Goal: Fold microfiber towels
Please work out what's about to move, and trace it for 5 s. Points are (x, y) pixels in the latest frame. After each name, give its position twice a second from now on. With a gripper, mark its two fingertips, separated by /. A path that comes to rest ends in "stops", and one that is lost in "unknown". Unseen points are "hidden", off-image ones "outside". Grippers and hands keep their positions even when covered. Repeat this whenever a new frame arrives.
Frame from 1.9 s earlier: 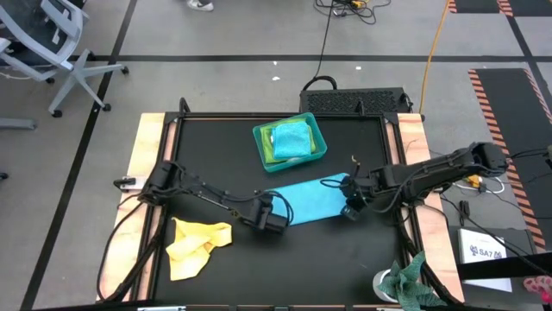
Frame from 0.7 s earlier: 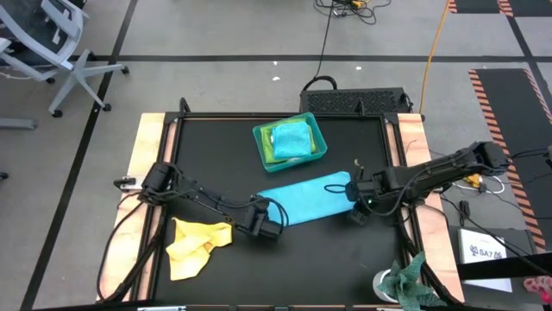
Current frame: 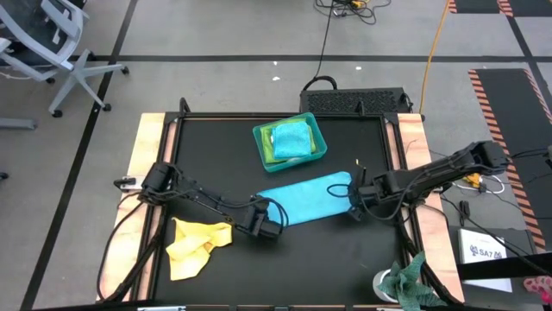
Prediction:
robot's left gripper: (254, 217)/(258, 219) (254, 217)/(258, 219) (255, 216)/(258, 218) (264, 201)/(268, 203) (271, 194)/(275, 196) (272, 193)/(276, 196) (272, 193)/(276, 195) (273, 193)/(276, 195) (272, 196)/(276, 199) (263, 214)/(267, 216) (264, 223)/(267, 226)
robot's right gripper: (357, 205)/(357, 205) (362, 208)/(362, 208) (342, 207)/(342, 207) (335, 199)/(335, 199) (329, 201)/(329, 201) (329, 201)/(329, 201) (329, 201)/(329, 201) (330, 203)/(330, 203) (331, 204)/(331, 204) (329, 207)/(329, 207) (324, 204)/(324, 204)

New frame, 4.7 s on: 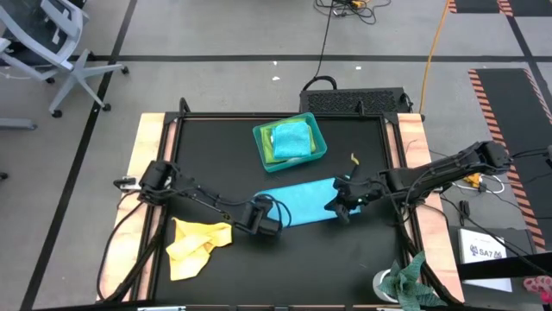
robot's left gripper: (259, 218)/(262, 220) (271, 232)/(274, 235) (273, 238)/(277, 240) (280, 227)/(283, 230) (281, 220)/(284, 223) (281, 220)/(285, 222) (282, 217)/(285, 220) (282, 213)/(286, 215) stops
robot's right gripper: (325, 208)/(325, 208) (324, 204)/(324, 204) (327, 204)/(327, 204) (348, 203)/(348, 203) (343, 199)/(343, 199) (338, 192)/(338, 192) (323, 181)/(323, 181) (323, 181)/(323, 181) (330, 189)/(333, 186) (352, 198)/(357, 195) (353, 203)/(357, 201)

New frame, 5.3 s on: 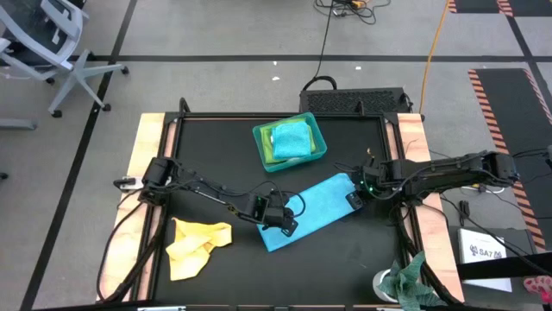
robot's left gripper: (282, 212)/(286, 215) (282, 212)/(286, 215) (283, 211)/(286, 214) (283, 210)/(286, 213) (283, 210)/(287, 212) (283, 210)/(287, 213) (283, 210)/(287, 213) (283, 210)/(286, 213) (279, 211)/(283, 214) (277, 209)/(280, 211) (263, 203)/(267, 206)
robot's right gripper: (355, 204)/(359, 202) (353, 203)/(357, 202) (360, 206)/(365, 205) (359, 208)/(364, 206) (353, 204)/(358, 204) (350, 202)/(354, 201) (353, 202)/(353, 202) (354, 197)/(354, 197) (365, 194)/(365, 194) (359, 191)/(359, 191) (332, 204)/(332, 204)

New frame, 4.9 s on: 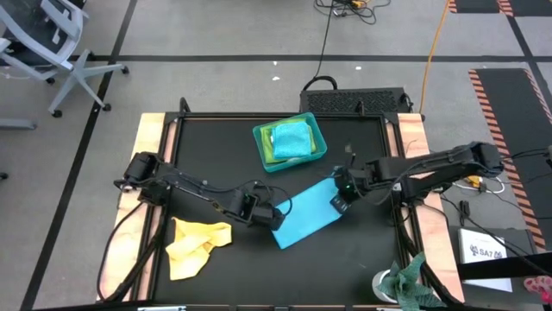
blue microfiber towel: (310, 210) (300, 217) (297, 221) (294, 223) stops
robot's left gripper: (267, 203)/(270, 206) (250, 207)/(254, 210) (249, 211)/(253, 214) (249, 211)/(253, 213) (250, 212)/(254, 214) (277, 219)/(281, 222) (265, 220)/(269, 222) (255, 217)/(259, 219) (266, 221)/(270, 223) (261, 219)/(265, 221) (264, 217)/(268, 219)
robot's right gripper: (339, 199)/(339, 199) (313, 218)/(313, 218) (297, 230)/(297, 230) (284, 242)/(284, 242) (280, 247)/(279, 240) (297, 237)/(296, 231) (312, 235)/(312, 234) stops

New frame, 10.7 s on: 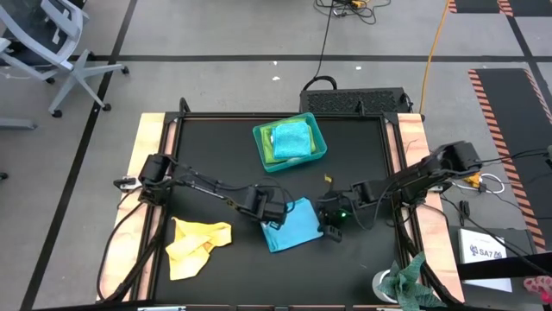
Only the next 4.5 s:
robot's left gripper: (259, 211)/(266, 214) (263, 217)/(269, 219) (263, 217)/(269, 219) (263, 217)/(269, 219) (263, 216)/(269, 219) (263, 217)/(268, 219) (263, 217)/(268, 219) (266, 217)/(267, 218) (269, 213)/(269, 213) (270, 188)/(270, 188)
robot's right gripper: (318, 231)/(318, 231) (321, 226)/(321, 226) (317, 226)/(318, 223) (312, 229)/(314, 223) (321, 230)/(324, 225) (315, 229)/(317, 224) (312, 226)/(315, 221) (314, 224)/(314, 223) (307, 222)/(307, 222) (300, 213)/(300, 213)

